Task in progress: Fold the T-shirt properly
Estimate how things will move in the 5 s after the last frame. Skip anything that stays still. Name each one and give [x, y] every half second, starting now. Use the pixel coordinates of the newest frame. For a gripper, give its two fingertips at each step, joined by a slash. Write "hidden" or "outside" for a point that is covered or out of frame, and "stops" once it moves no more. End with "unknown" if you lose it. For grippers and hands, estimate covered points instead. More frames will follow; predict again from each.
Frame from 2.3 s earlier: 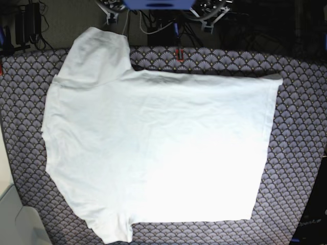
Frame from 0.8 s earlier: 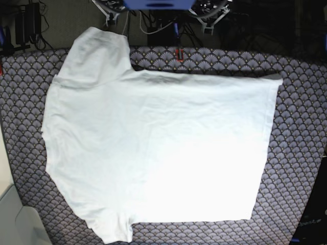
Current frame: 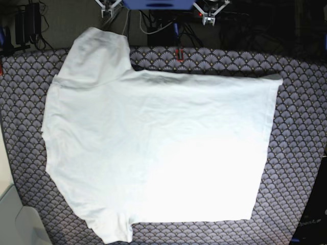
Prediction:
robot's left gripper: [202, 9]/[201, 9] [207, 5]/[206, 5] [228, 29]/[228, 29] [258, 49]/[254, 49] [261, 57]/[251, 58] [262, 64]/[251, 65] [263, 65]/[252, 66] [269, 66]/[258, 67] stops
robot's right gripper: [117, 1]/[116, 1] outside [95, 19]/[93, 19] [91, 43]/[86, 43] [76, 64]/[66, 64] [79, 60]/[67, 61] [67, 68]/[56, 69] [68, 64]/[57, 66] [62, 59]/[51, 59] [69, 66]/[58, 67] [76, 61]/[65, 61]

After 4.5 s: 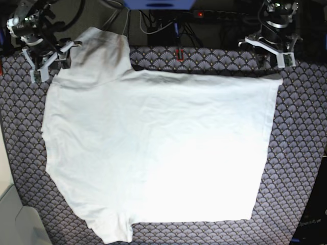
robot's left gripper: [269, 66]/[258, 67] [269, 66]/[258, 67] [269, 66]/[258, 67] [269, 67]/[258, 68] [270, 70]/[259, 71] [277, 75]/[266, 77] [278, 76]/[267, 78] [277, 75]/[267, 77] [278, 74]/[267, 76] [277, 71]/[267, 72] [277, 71]/[267, 72]
robot's right gripper: [69, 66]/[58, 67] [76, 61]/[65, 61] [71, 59]/[61, 60] [74, 59]/[64, 59] [74, 60]/[65, 60] [72, 61]/[71, 61] [60, 71]/[59, 72] [61, 70]/[59, 70] [76, 66]/[60, 67] [77, 62]/[62, 63] [71, 64]/[57, 63]

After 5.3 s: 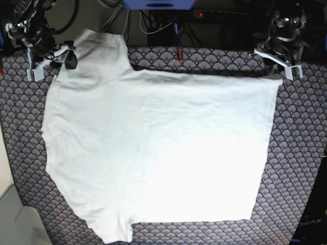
robot's left gripper: [277, 71]/[267, 72] [277, 70]/[267, 72] [286, 68]/[276, 71] [290, 83]/[278, 90] [279, 78]/[269, 87] [270, 77]/[262, 86] [264, 77]/[257, 87] [256, 82]/[255, 83] [257, 82]/[257, 83] [264, 90]/[263, 90] [263, 93]/[262, 94]
robot's right gripper: [76, 65]/[62, 64] [80, 66]/[73, 66] [79, 65]/[78, 65] [82, 65]/[80, 65] [81, 65]/[80, 65] [79, 65]/[78, 65] [75, 65]/[74, 65] [74, 65]/[73, 65] [74, 65]/[73, 65] [70, 74]/[68, 75] [79, 81]/[78, 81]

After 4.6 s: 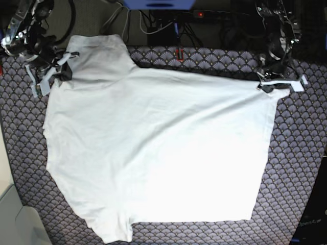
white T-shirt: [152, 142] [152, 142] [152, 142] [152, 142] [151, 142] [150, 149] [150, 157] [151, 166] [151, 172] stops
robot's left gripper: [266, 91]/[265, 92] [263, 93]/[262, 94] [263, 93]/[263, 94] [263, 93]/[263, 94] [263, 93]/[263, 94] [261, 112]/[260, 113] [262, 148]/[261, 148] [263, 158]/[262, 159] [256, 168]/[255, 169] [259, 165]/[258, 165] [257, 160]/[256, 160]
robot's right gripper: [70, 77]/[69, 77] [78, 82]/[77, 83] [81, 77]/[80, 78] [82, 74]/[80, 75] [75, 88]/[74, 89] [76, 109]/[75, 110] [72, 136]/[71, 137] [75, 162]/[73, 163] [81, 182]/[79, 183] [79, 161]/[78, 162] [84, 149]/[73, 154]

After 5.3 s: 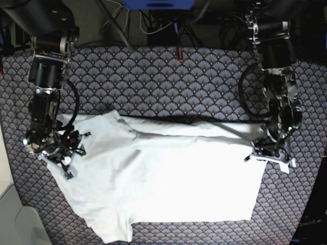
robot's left gripper: [257, 158]/[256, 159] [256, 156]/[255, 157] [256, 153]/[255, 154] [257, 168]/[256, 169] [255, 172]/[254, 173] [249, 177]/[248, 177] [256, 175]/[243, 180] [257, 148]/[245, 152] [258, 132]/[257, 132] [265, 141]/[264, 141] [261, 147]/[261, 147]
robot's right gripper: [84, 150]/[73, 155] [82, 142]/[72, 147] [84, 143]/[83, 144] [83, 175]/[82, 175] [85, 189]/[84, 190] [85, 190]/[84, 191] [89, 188]/[77, 192] [73, 173]/[65, 176] [125, 156]/[122, 158] [138, 154]/[135, 157] [155, 142]/[152, 144]

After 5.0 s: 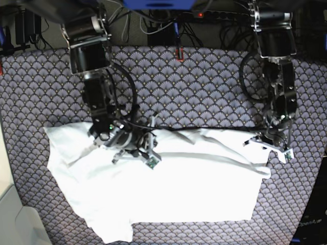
robot's left gripper: [261, 147]/[261, 147] [262, 144]/[262, 144] [262, 142]/[261, 143] stops
robot's right gripper: [155, 142]/[152, 144] [177, 150]/[175, 152] [180, 146]/[178, 148] [145, 193]/[142, 194] [161, 160]/[159, 162] [152, 145]/[150, 147] [135, 161]/[132, 162] [119, 178]/[117, 179] [110, 174]/[107, 176] [114, 148]/[112, 150] [96, 193]/[93, 194]

